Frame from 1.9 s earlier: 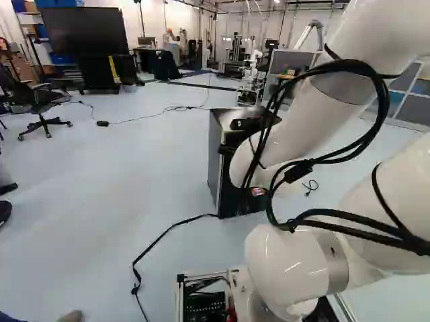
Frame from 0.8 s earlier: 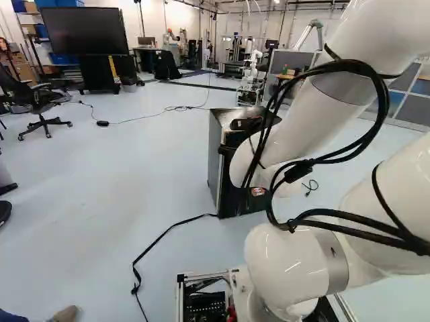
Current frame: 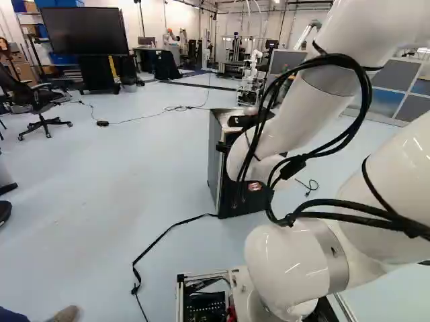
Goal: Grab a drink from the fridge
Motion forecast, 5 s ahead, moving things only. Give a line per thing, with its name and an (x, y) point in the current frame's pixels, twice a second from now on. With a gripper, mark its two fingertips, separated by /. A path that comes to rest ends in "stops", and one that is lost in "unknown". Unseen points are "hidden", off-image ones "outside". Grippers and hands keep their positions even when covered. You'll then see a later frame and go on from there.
robot's right gripper: (220, 142)/(249, 141) (216, 139)/(245, 139) (213, 138)/(240, 140) (210, 139)/(237, 142) (208, 139)/(235, 142) (207, 139)/(233, 144) (207, 140)/(232, 146) (210, 138)/(233, 146) (215, 136)/(237, 147) (215, 134)/(235, 146) (218, 133)/(238, 145)

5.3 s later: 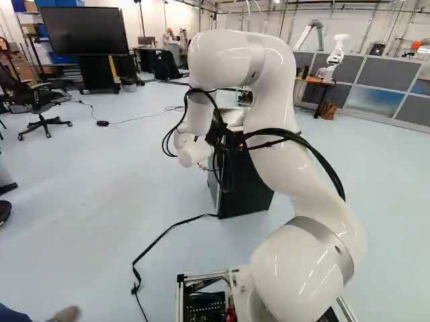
black mini fridge door: (251, 172) (251, 172) (251, 172) (251, 172) (251, 172) (251, 172) (252, 173) (255, 176) (258, 180) (260, 182) (261, 184)
robot's right gripper: (222, 133)/(242, 145) (226, 133)/(245, 145) (226, 134)/(246, 147) (227, 138)/(248, 150) (227, 138)/(248, 150) (225, 137)/(245, 149) (224, 135)/(244, 147) (228, 135)/(248, 148) (233, 140)/(255, 152) (236, 147)/(260, 159) (241, 152)/(266, 165)

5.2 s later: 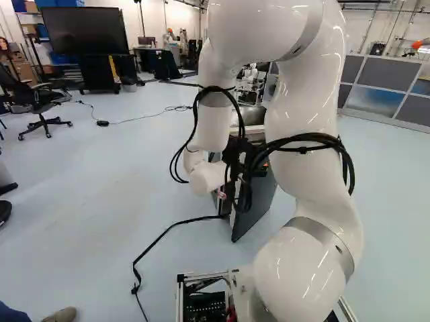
black mini fridge door: (261, 184) (260, 184) (259, 183) (259, 183) (260, 184) (261, 184) (264, 188) (271, 191) (279, 194) (285, 196) (291, 197)
robot's right gripper: (241, 152)/(266, 165) (237, 152)/(263, 164) (236, 151)/(261, 164) (237, 151)/(260, 165) (242, 151)/(262, 168) (247, 154)/(265, 173) (254, 159)/(270, 181) (269, 166)/(280, 191) (285, 171)/(291, 198) (288, 167)/(293, 195) (295, 166)/(298, 194)

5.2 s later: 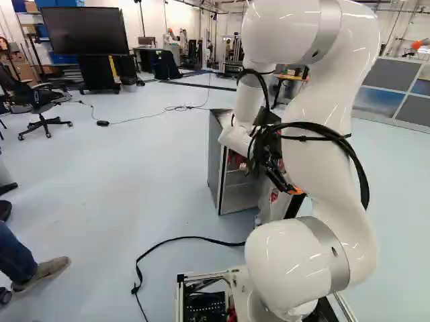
black mini fridge door: (293, 197) (300, 197) (308, 196) (314, 194) (319, 190) stops
long black strap: (163, 248) (166, 250) (171, 254) (176, 259) (182, 268) (186, 276) stops
robot's right gripper: (301, 166)/(301, 193) (316, 168)/(311, 194) (331, 171)/(321, 196) (349, 172)/(337, 196) (362, 170)/(352, 194) (357, 164)/(353, 190) (357, 159)/(363, 186) (353, 155)/(368, 182) (346, 152)/(368, 177) (335, 152)/(362, 174) (313, 150)/(344, 167)

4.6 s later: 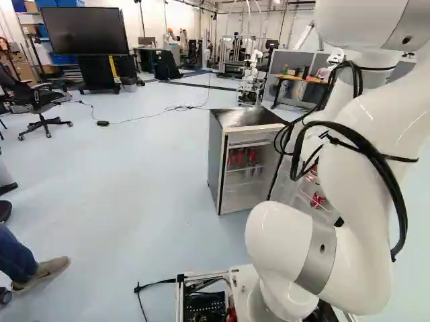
robot's right gripper: (331, 151)/(360, 173) (309, 149)/(340, 165) (287, 149)/(319, 159) (266, 153)/(297, 157) (260, 159)/(290, 162) (258, 163)/(287, 167) (256, 167)/(284, 170) (252, 167)/(278, 170) (247, 167)/(272, 169) (243, 168)/(266, 169) (240, 170)/(262, 170)

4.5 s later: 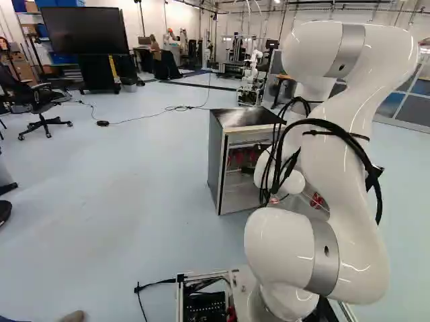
robot's right gripper: (243, 168)/(266, 169) (240, 170)/(262, 170) (237, 172)/(258, 172) (236, 175)/(257, 175) (238, 174)/(259, 175) (241, 169)/(261, 171) (240, 169)/(260, 170) (240, 170)/(260, 171) (241, 168)/(260, 169) (242, 165)/(260, 166) (242, 162)/(260, 163)

